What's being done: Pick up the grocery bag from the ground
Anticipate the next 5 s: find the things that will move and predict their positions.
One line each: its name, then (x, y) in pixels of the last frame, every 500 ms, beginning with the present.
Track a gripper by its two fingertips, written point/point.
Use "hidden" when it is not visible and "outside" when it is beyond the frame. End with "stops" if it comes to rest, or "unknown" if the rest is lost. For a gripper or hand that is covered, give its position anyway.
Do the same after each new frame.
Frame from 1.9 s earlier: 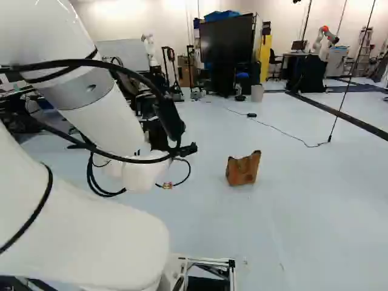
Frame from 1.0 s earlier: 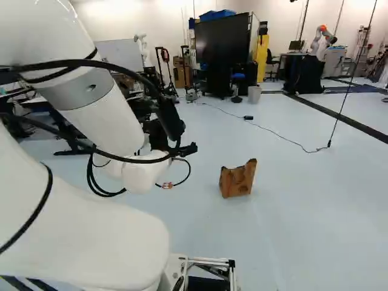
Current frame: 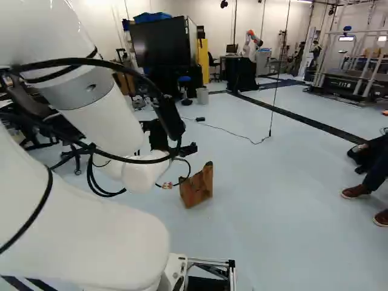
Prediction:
brown paper grocery bag: (196, 187) (185, 197) (175, 206) stops
robot's right gripper: (168, 144)/(195, 144) (168, 144)/(195, 144) (169, 142)/(195, 143) (172, 139)/(197, 139) (177, 140)/(201, 141) (179, 148)/(202, 149) (181, 153)/(202, 153) (178, 160)/(198, 160) (174, 163)/(193, 162) (169, 164)/(188, 163) (163, 172)/(181, 169)

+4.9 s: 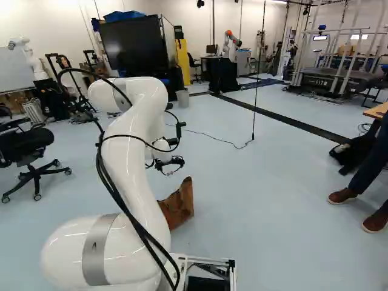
robot's right gripper: (164, 170)/(182, 167) (160, 185)/(179, 181) (161, 195)/(180, 191) (163, 196)/(181, 198) (165, 197)/(180, 204) (168, 199)/(178, 209) (169, 201)/(178, 212) (173, 206)/(175, 209) (173, 205)/(173, 205) (171, 203)/(171, 203) (168, 202)/(169, 203)

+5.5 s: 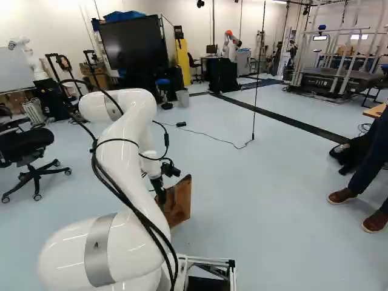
brown paper grocery bag: (170, 204) (168, 206) (165, 208) (164, 205) (162, 201) (161, 198) (161, 194) (160, 190) (159, 189) (159, 187) (159, 184)
robot's right gripper: (165, 204)/(166, 204) (162, 208)/(162, 208) (160, 210)/(161, 211) (159, 207)/(160, 207) (158, 203)/(158, 204) (156, 200)/(157, 200) (155, 195)/(155, 195) (153, 190)/(154, 191) (152, 186)/(153, 187) (153, 184)/(154, 185) (156, 179)/(156, 180)

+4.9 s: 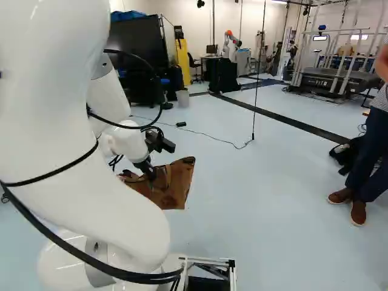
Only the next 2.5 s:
brown paper grocery bag: (159, 185) (164, 180) (174, 173) (183, 165) (189, 159) (190, 156)
robot's right gripper: (155, 181)/(156, 181) (159, 174)/(160, 174) (166, 163)/(166, 164) (173, 154)/(174, 154) (178, 147)/(179, 147) (181, 144)/(182, 144)

